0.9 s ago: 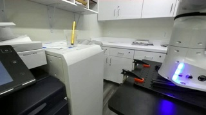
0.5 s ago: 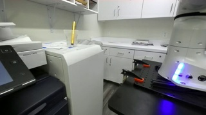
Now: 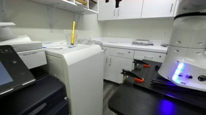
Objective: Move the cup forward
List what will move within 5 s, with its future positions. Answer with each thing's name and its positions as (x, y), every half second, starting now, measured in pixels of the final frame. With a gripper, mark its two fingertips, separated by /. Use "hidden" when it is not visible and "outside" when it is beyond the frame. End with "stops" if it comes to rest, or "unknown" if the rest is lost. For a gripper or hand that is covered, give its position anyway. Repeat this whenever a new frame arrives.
clear plastic cup: (71, 38) (71, 38) (71, 38) (70, 38) (70, 38) (70, 38) (70, 38) (71, 37) (68, 35) (65, 35) (63, 36)
yellow marker: (73, 34) (73, 34) (72, 34) (72, 34) (71, 34) (71, 34) (71, 34) (71, 33) (69, 31) (65, 31) (64, 32)
black robot gripper: (107, 3)/(117, 8) (88, 17)/(101, 20) (82, 23)/(95, 25) (77, 28)/(90, 30) (74, 29)/(87, 31) (74, 32)/(84, 33) (76, 34)/(80, 35) (76, 33)/(77, 33) (73, 31)/(74, 32) (69, 32)/(71, 32) (68, 33)/(69, 33)

